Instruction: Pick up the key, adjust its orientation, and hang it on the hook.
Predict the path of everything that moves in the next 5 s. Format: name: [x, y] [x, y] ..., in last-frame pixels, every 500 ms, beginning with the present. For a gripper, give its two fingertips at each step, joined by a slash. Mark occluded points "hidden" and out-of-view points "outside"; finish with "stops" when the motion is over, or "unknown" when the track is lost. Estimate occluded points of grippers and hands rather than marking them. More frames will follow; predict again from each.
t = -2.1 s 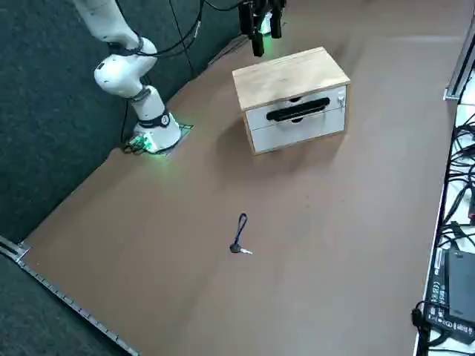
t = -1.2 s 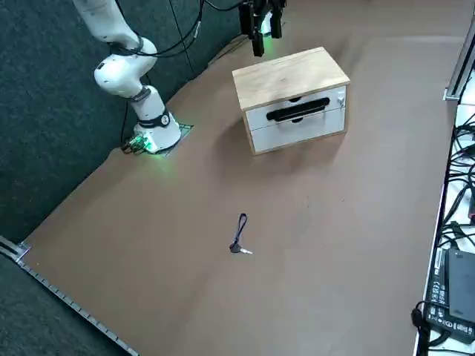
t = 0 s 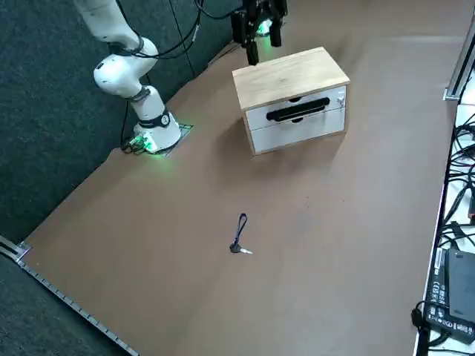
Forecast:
black two-finger robot gripper: [254, 65]/[276, 46] [244, 85]/[273, 73] [235, 105]/[270, 99] [230, 130]/[266, 129] [228, 159]/[262, 160] [226, 188]/[257, 191] [225, 204]/[255, 208] [225, 214]/[252, 217] [225, 216]/[252, 220] [225, 219]/[252, 222] [227, 222]/[250, 224]

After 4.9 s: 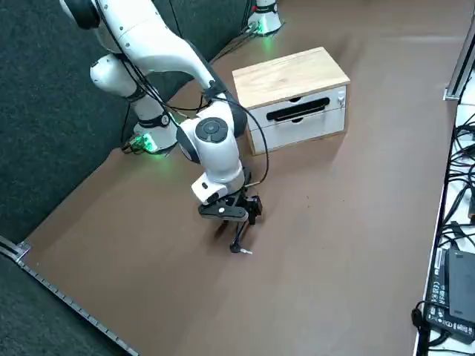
key with blue loop strap: [240, 235] [239, 235] [239, 234] [239, 233] [249, 206] [260, 184] [273, 172] [286, 161] [299, 152] [307, 145] [314, 139]
black two-finger robot gripper: [226, 221]/[252, 224] [236, 224]/[244, 225] [238, 223]/[243, 223] [239, 220]/[244, 221] [247, 193]/[253, 193] [255, 171]/[261, 171] [265, 162]/[270, 161] [274, 152]/[279, 150] [283, 147]/[287, 144] [293, 146]/[295, 142] [304, 144]/[304, 139]

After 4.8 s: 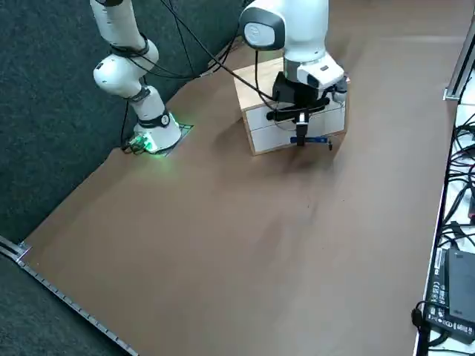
key with blue loop strap: [312, 141] [320, 135] [328, 129] [334, 124] [337, 121] [336, 120] [336, 119] [337, 118] [336, 117] stops
black two-finger robot gripper: [301, 145]/[301, 141] [311, 140]/[310, 136] [322, 135]/[319, 132] [331, 131]/[326, 128] [335, 128]/[330, 126] [335, 127]/[330, 125] [335, 126]/[330, 124] [335, 125]/[330, 122] [334, 124]/[329, 122] stops

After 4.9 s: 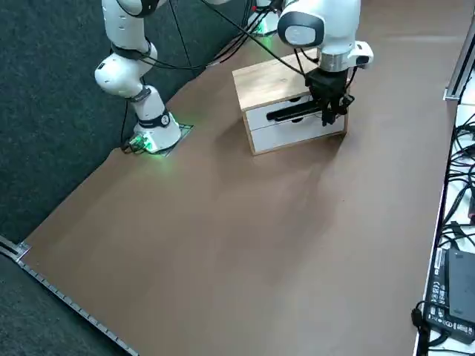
black two-finger robot gripper: [331, 124]/[326, 121] [329, 123]/[324, 120] [327, 123]/[323, 120] [326, 123]/[322, 120] [326, 123]/[321, 120] [325, 124]/[321, 121] [328, 124]/[319, 119] [333, 124]/[318, 116] [338, 125]/[316, 114] [334, 114]/[312, 101] [327, 99]/[308, 84]

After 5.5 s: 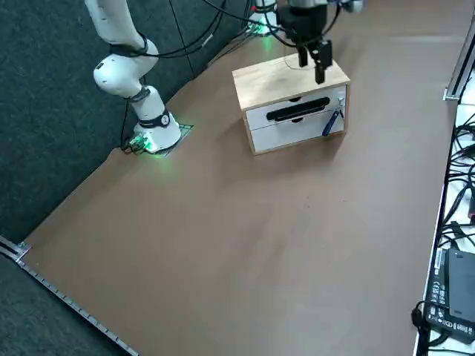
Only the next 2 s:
black two-finger robot gripper: [320, 83]/[304, 66] [295, 70]/[290, 52] [269, 57]/[276, 38] [261, 50]/[274, 32] [258, 49]/[274, 32]

